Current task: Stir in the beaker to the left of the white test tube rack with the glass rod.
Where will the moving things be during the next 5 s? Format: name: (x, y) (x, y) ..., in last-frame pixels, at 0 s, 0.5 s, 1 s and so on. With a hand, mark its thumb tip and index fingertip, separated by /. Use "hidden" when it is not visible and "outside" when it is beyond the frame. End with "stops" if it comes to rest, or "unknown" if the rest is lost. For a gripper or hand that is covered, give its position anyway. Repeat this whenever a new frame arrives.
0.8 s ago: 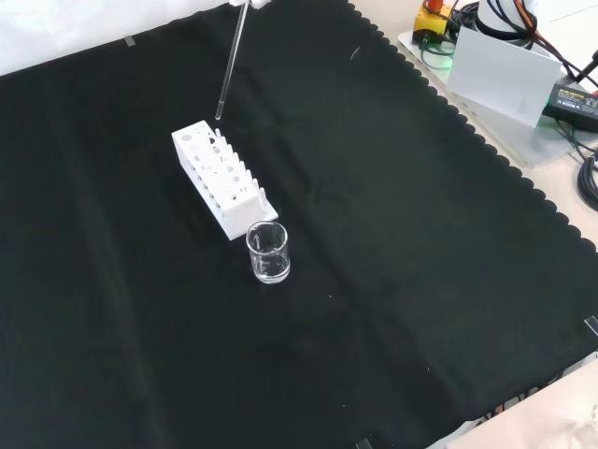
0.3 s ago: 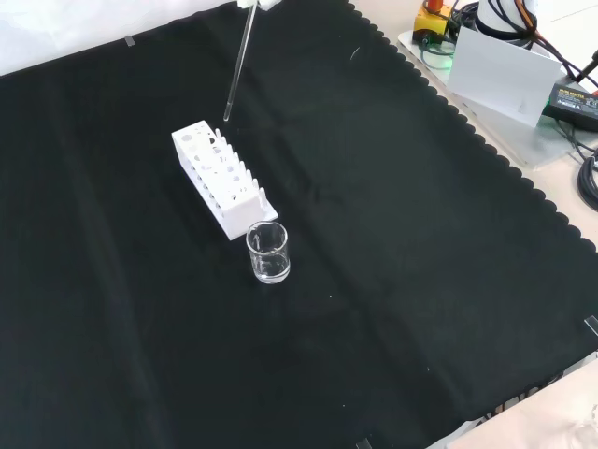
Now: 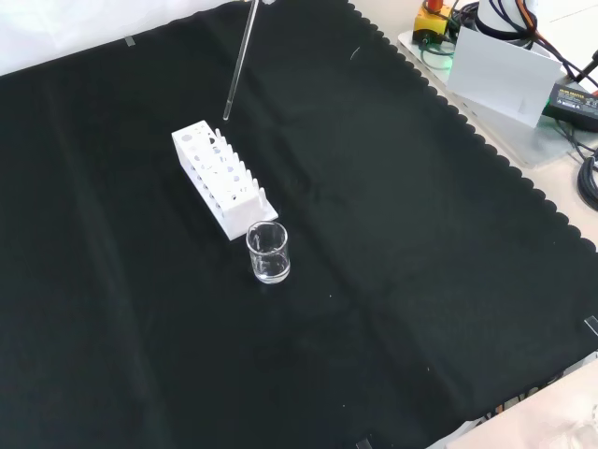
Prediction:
glass stirring rod: (244, 43) (250, 75) (254, 93) (259, 113) (263, 132) (263, 147) (260, 163) (260, 172) (262, 181) (274, 201) (280, 215)
five-fingered robot hand: (267, 0)/(249, 0) (272, 26)/(254, 26) (276, 41)/(258, 43) (279, 62)/(261, 65) (281, 81)/(265, 85) (281, 98)/(264, 103) (277, 115)/(261, 121) (276, 126)/(260, 132) (277, 134)/(262, 141) (287, 154)/(273, 161) (293, 170)/(279, 178)

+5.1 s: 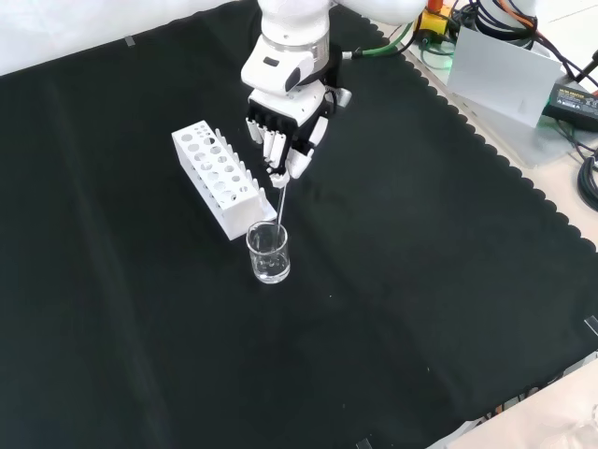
glass stirring rod: (280, 217) (269, 212) (264, 195) (271, 204) (268, 207) (264, 209) (264, 210) (264, 211) (276, 207) (285, 216) (277, 214)
five-fingered robot hand: (294, 173)/(280, 181) (281, 168)/(266, 177) (274, 145)/(260, 153) (282, 158)/(268, 167) (278, 162)/(264, 171) (274, 164)/(259, 173) (274, 165)/(259, 174) (273, 166)/(258, 176) (286, 158)/(272, 168) (299, 168)/(285, 178) (288, 167)/(274, 176)

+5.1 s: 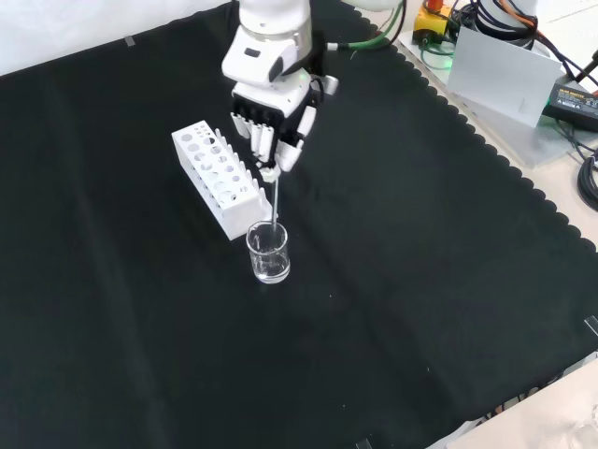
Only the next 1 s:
glass stirring rod: (275, 213) (263, 199) (284, 203)
five-fingered robot hand: (285, 166)/(271, 175) (271, 149)/(257, 157) (295, 154)/(281, 164)

